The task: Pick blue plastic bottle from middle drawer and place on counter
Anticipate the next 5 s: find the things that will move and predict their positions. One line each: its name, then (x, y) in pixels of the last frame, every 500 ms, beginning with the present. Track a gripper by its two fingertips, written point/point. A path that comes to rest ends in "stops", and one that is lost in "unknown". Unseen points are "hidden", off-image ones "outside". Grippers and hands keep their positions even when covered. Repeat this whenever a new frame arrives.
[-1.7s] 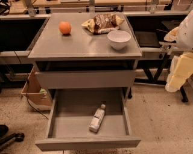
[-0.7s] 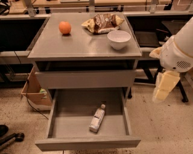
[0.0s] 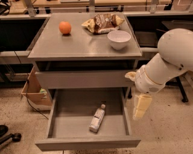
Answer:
robot gripper: (125, 75)/(136, 119) (123, 77)/(133, 119) (117, 81)/(127, 120) (110, 85)/(119, 120) (104, 89)/(113, 122) (101, 92)/(110, 124) (100, 93)/(109, 124) (95, 95)/(104, 124) (94, 99)/(103, 126) (94, 102)/(102, 127) (94, 105)/(102, 128)

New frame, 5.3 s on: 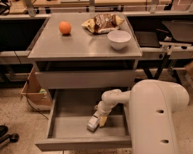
clear plastic bottle with blue label: (97, 118) (97, 116) (101, 114) (105, 107) (107, 104) (108, 101) (108, 92) (107, 76) (106, 66) (106, 60) (106, 54)
robot gripper: (95, 107)/(101, 126) (98, 107)/(102, 121) (103, 106)/(106, 119) (107, 99)/(110, 113) (110, 95)/(112, 110) (111, 91)/(114, 107) (112, 82)/(114, 99) (111, 64)/(114, 82) (110, 54)/(113, 72) (110, 48)/(113, 66) (109, 41)/(112, 60)

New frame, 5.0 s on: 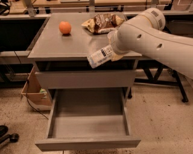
clear plastic bottle with blue label: (106, 54) (99, 41) (89, 33) (79, 30) (73, 29) (72, 36) (71, 39) (71, 38) stops
robot gripper: (109, 41)/(112, 60) (103, 27)/(106, 48) (93, 19)/(94, 40) (83, 17)/(84, 37) (77, 19)/(77, 38) (75, 25)/(75, 43) (74, 28)/(75, 45) (75, 25)/(75, 45) (75, 20)/(74, 46) (75, 16)/(74, 48) (76, 14)/(75, 47)

